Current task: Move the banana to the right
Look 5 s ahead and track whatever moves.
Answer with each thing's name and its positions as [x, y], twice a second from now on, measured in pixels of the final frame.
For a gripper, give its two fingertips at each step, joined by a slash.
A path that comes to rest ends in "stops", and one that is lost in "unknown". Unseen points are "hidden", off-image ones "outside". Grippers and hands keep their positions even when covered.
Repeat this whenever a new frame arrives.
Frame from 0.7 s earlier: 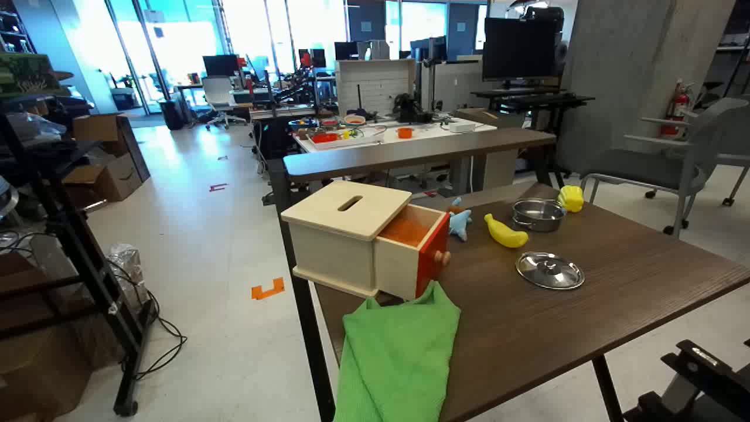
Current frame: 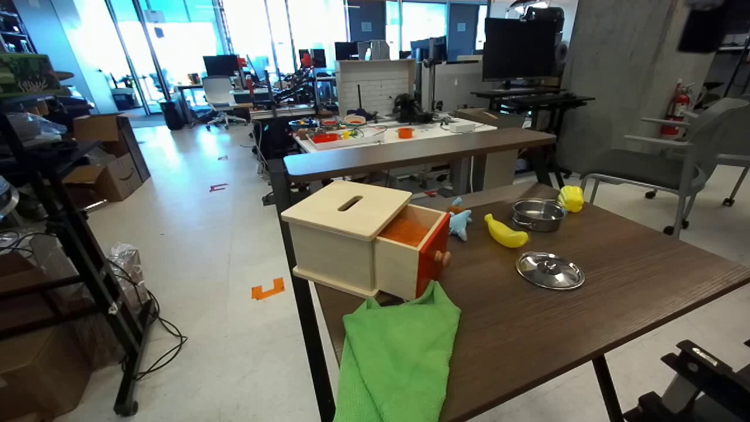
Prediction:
yellow toy banana: [505, 233] [505, 233] [505, 233] [505, 233] [505, 233] [506, 233] [516, 235] [569, 221] [655, 206] [701, 217] [706, 240]
black two-finger gripper: outside outside outside [484, 220]/[540, 211] [486, 233]/[535, 225] [495, 244]/[526, 238] [511, 249]/[528, 238] [564, 233]/[580, 221] [651, 217]/[669, 204] [696, 228]/[716, 216] [701, 251]/[723, 240]

